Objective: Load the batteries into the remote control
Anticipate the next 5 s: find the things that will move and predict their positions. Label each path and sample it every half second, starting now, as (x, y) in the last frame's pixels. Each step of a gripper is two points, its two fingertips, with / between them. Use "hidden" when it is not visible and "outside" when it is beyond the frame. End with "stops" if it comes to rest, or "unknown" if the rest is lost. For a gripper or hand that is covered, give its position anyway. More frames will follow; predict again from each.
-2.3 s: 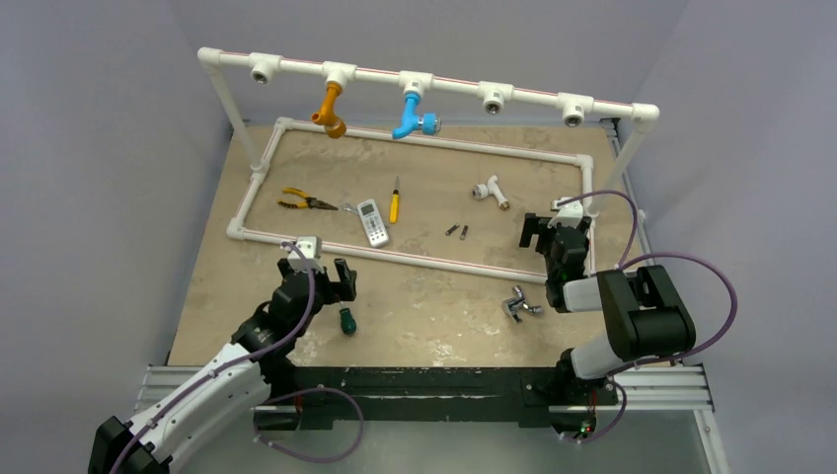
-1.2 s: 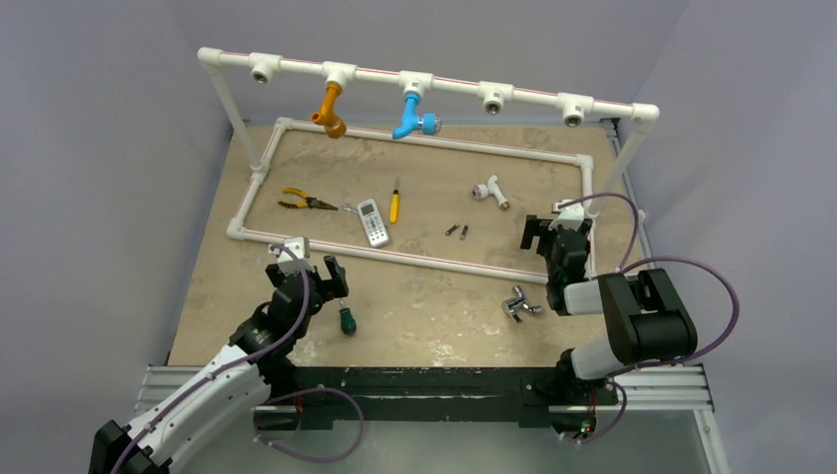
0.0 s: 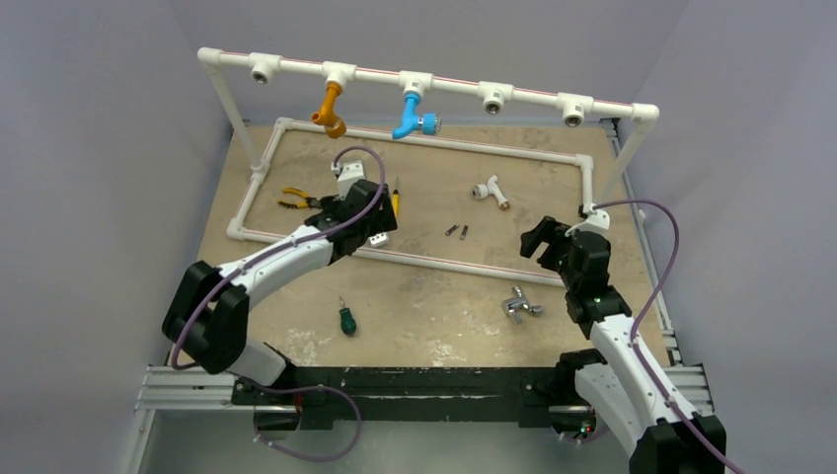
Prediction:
white remote control: (373, 223) (373, 223) (374, 223) (377, 223) (379, 225) (385, 226) (403, 234) (423, 247) (444, 250) (457, 251) (466, 250)
robot's left gripper: (347, 223)/(385, 215) (354, 229)/(388, 220) (363, 226)/(391, 218) (366, 227)/(389, 219) (371, 223)/(387, 218) (371, 220)/(387, 215) (400, 236)/(411, 232) (423, 241)/(426, 241) (450, 241)/(450, 243) (463, 245)/(464, 248) (468, 244)/(469, 247)
robot's right gripper: (523, 234)/(554, 244) (521, 237)/(551, 245) (520, 238)/(550, 246) (520, 244)/(550, 252) (520, 246)/(550, 255) (515, 241)/(544, 245) (492, 248)/(515, 243) (481, 262)/(490, 255) (458, 279)/(460, 268) stops

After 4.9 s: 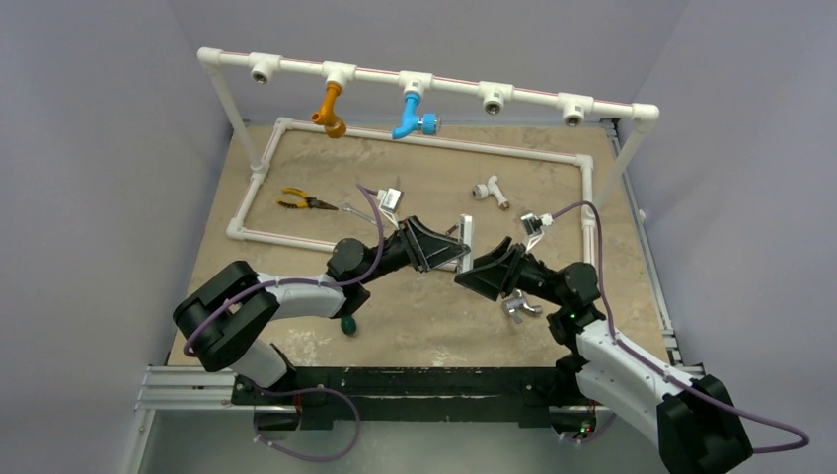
white remote control: (466, 250) (468, 250) (482, 248) (480, 259) (456, 274) (445, 282) (450, 278) (449, 283) (446, 289) (440, 294) (431, 291)
robot's left gripper: (468, 244)/(469, 247) (469, 243)/(469, 246) (451, 247)/(457, 251) (426, 260)/(453, 260) (427, 266)/(456, 266) (434, 267)/(448, 267) (447, 263)/(452, 262) (445, 274)/(448, 275) (442, 271)/(444, 273) (437, 273)/(438, 275) (421, 281)/(423, 282)
robot's right gripper: (456, 277)/(455, 268) (458, 274)/(458, 269) (471, 261)/(480, 257) (468, 284)/(482, 280) (450, 305)/(464, 298) (442, 309)/(455, 299) (452, 301)/(465, 288) (449, 298)/(464, 280) (451, 298)/(464, 283) (465, 295)/(480, 278) (453, 300)/(467, 273)

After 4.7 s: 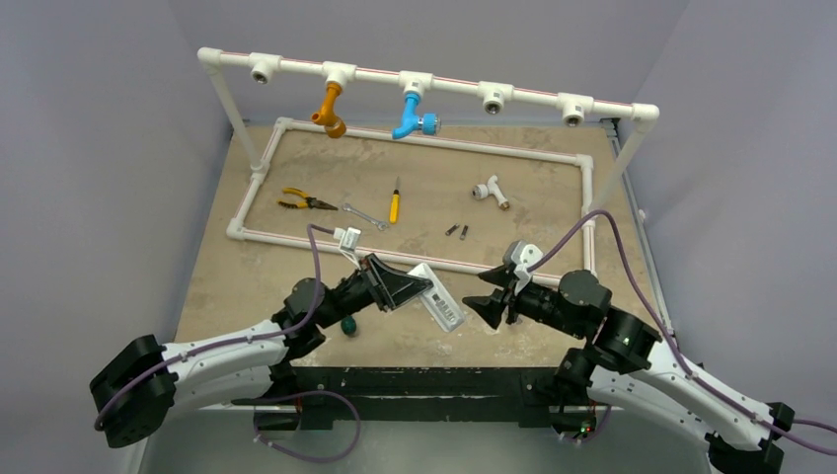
robot's right gripper: (463, 297)/(476, 275) (444, 302)/(461, 272) (430, 302)/(449, 273) (425, 308)/(442, 283) (425, 307)/(435, 292) (425, 309)/(435, 294) (427, 308)/(437, 292) (428, 310)/(440, 289) (441, 320)/(450, 285) (454, 324)/(459, 294) (454, 331)/(454, 313)

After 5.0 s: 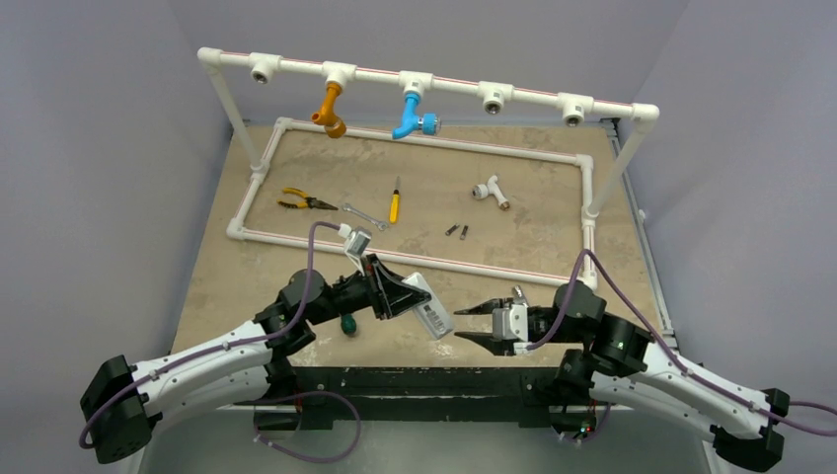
white remote control: (429, 305) (436, 309) (440, 311) stops
robot's left gripper: (427, 289)/(429, 292) (434, 293)/(436, 294) (439, 295)/(440, 296) (440, 297)/(441, 297) stops

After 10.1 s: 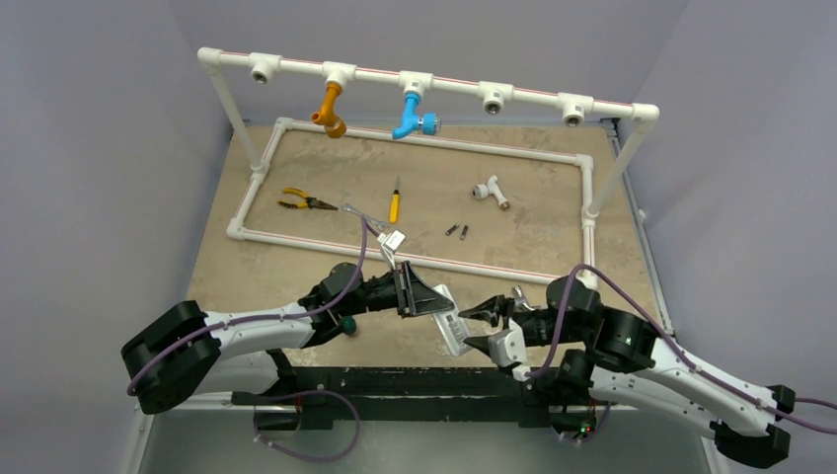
robot's right gripper: (463, 338)/(458, 316) (467, 321)/(467, 303) (445, 332)/(446, 312) (454, 358)/(453, 336) (461, 356)/(459, 335) (458, 351)/(455, 331) (457, 351)/(453, 331) (457, 346)/(454, 327) (459, 345)/(456, 326) (462, 348)/(458, 328) (466, 351)/(461, 331)

